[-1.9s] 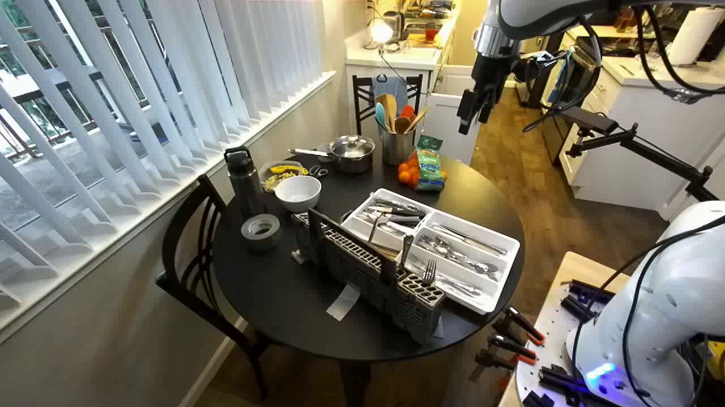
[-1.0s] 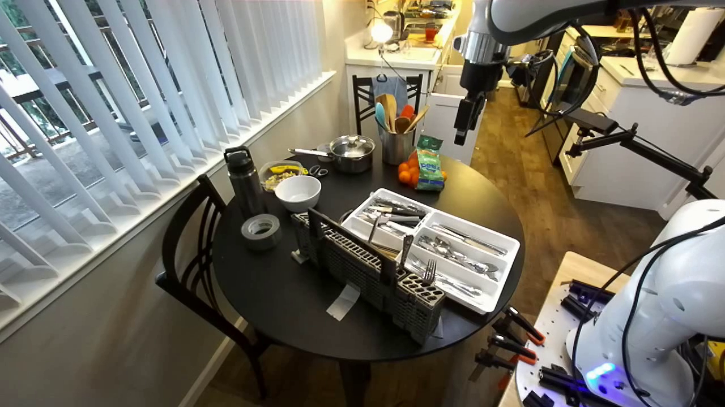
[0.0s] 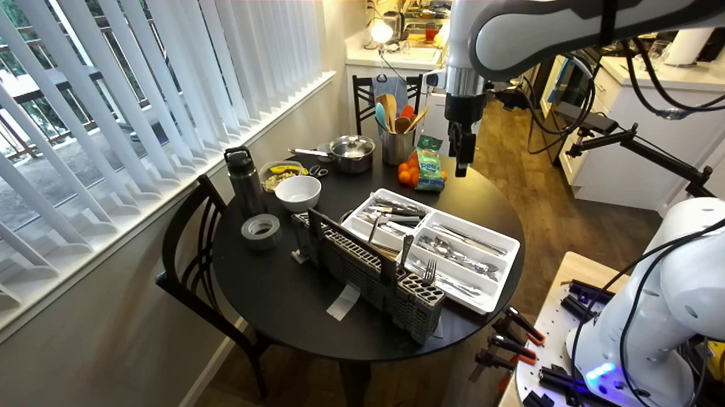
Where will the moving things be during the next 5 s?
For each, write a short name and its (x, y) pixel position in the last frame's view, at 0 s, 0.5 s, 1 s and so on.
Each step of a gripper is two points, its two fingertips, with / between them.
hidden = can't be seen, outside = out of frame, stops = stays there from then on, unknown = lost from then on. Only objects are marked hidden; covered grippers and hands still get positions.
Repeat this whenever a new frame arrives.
silver table knife: (401, 270) (401, 270) (401, 270) (401, 270) (401, 270) (401, 270) (400, 270) (400, 270) (401, 268) (406, 259) (413, 245)
gripper: (454, 157)/(460, 176) (447, 195)/(459, 216) (422, 218)/(435, 242) (412, 220)/(422, 246) (409, 225)/(420, 249) (407, 230)/(418, 253) (402, 231)/(409, 248) (404, 239)/(406, 244) (406, 243)/(406, 245) (413, 228)/(414, 230) (423, 216)/(423, 218)

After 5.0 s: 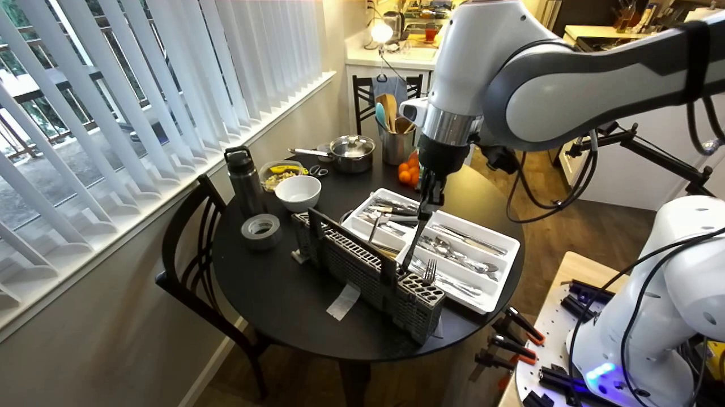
silver table knife: (413, 245) (456, 203) (473, 203) (489, 206) (493, 214) (493, 217) (495, 222) (480, 233) (471, 240) stops
gripper: (423, 216)/(423, 218) (464, 169)/(464, 171) (485, 146)/(485, 148) (482, 175)/(481, 177) (480, 183)/(479, 184) (480, 188)/(478, 190) (481, 195)/(479, 196) (480, 196)/(474, 201) (477, 185)/(461, 198) (463, 177)/(446, 196) (458, 182)/(450, 207)

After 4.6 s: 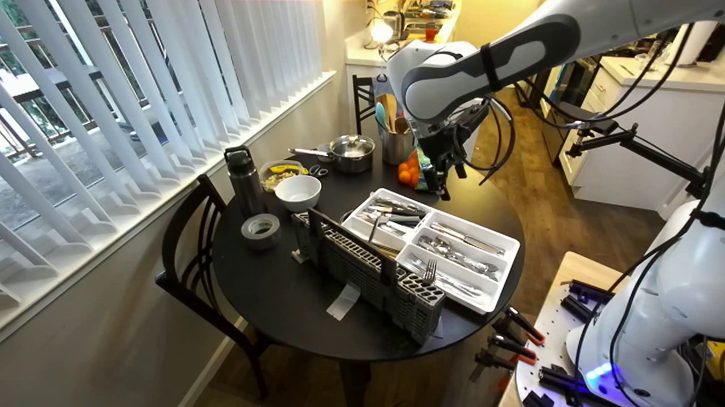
gripper: (463, 178)/(447, 199) (455, 182)/(449, 208) (453, 183)/(450, 209) (452, 184)/(449, 210) (430, 199)/(439, 223) (412, 196)/(425, 225) (408, 192)/(419, 224) (399, 202)/(414, 230) (413, 214)/(431, 237) (422, 240)/(437, 260) (428, 252)/(442, 270)

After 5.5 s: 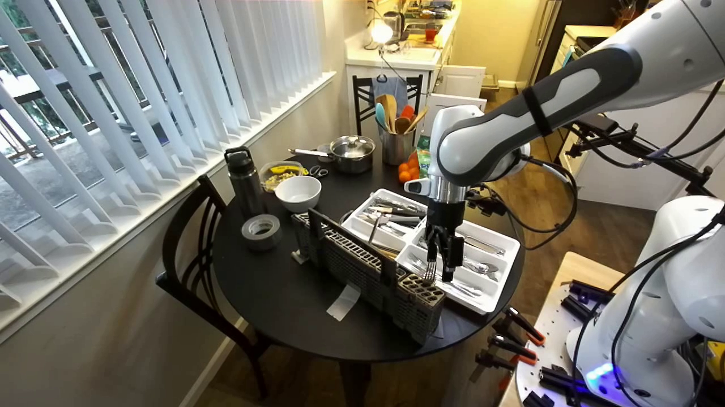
silver fork: (424, 289) (424, 289) (424, 290) (424, 290) (423, 290) (423, 287) (428, 279) (434, 268) (440, 254) (448, 238) (457, 233)
gripper: (433, 262)/(447, 280) (429, 259)/(443, 274) (433, 264)/(440, 271) (437, 268)/(438, 269) (438, 268)/(438, 268) (437, 265)/(438, 265) (445, 257)/(446, 258) (458, 238)/(458, 238) (463, 228)/(463, 228) (470, 213)/(470, 214) (472, 209)/(472, 209)

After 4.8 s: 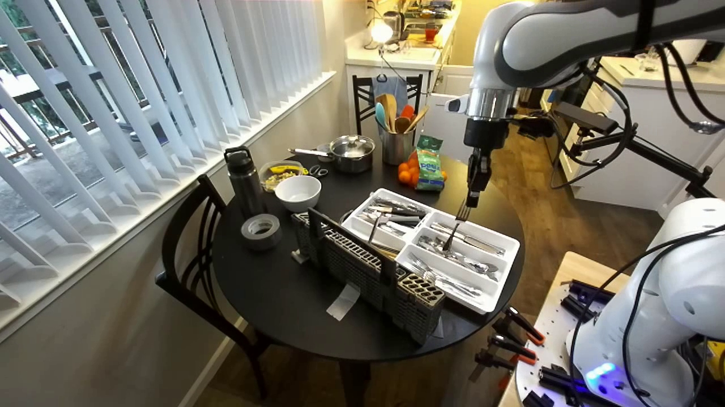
silver fork: (455, 228) (459, 241) (463, 256) (478, 267) (484, 268) (464, 277) (452, 282) stops
gripper: (472, 207)/(472, 207) (468, 218)/(468, 218) (468, 231)/(468, 231) (479, 241)/(479, 241) (481, 241)/(481, 242) (477, 244)/(477, 244) (478, 236)/(474, 240) (471, 226)/(464, 236) (457, 209)/(456, 225) (446, 204)/(456, 224) (415, 198)/(431, 222)

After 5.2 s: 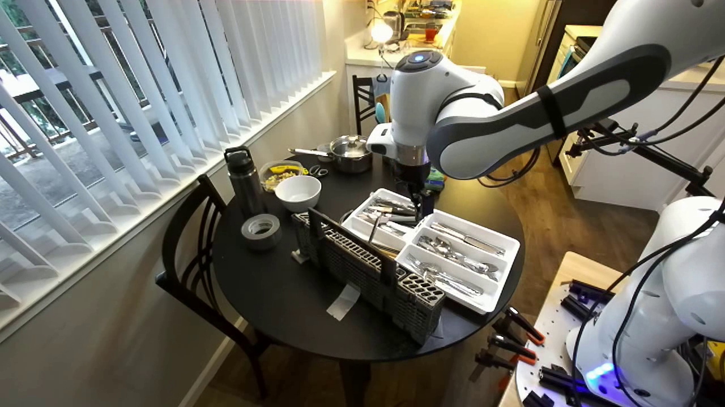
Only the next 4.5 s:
gripper: (402, 193)/(419, 218) (400, 191)/(418, 217) (388, 189)/(411, 209) (372, 215)/(401, 227) (369, 223)/(398, 233) (360, 220)/(388, 232) (363, 224)/(385, 234) (370, 229)/(378, 232) (371, 228)/(374, 229) (376, 217)/(378, 219)

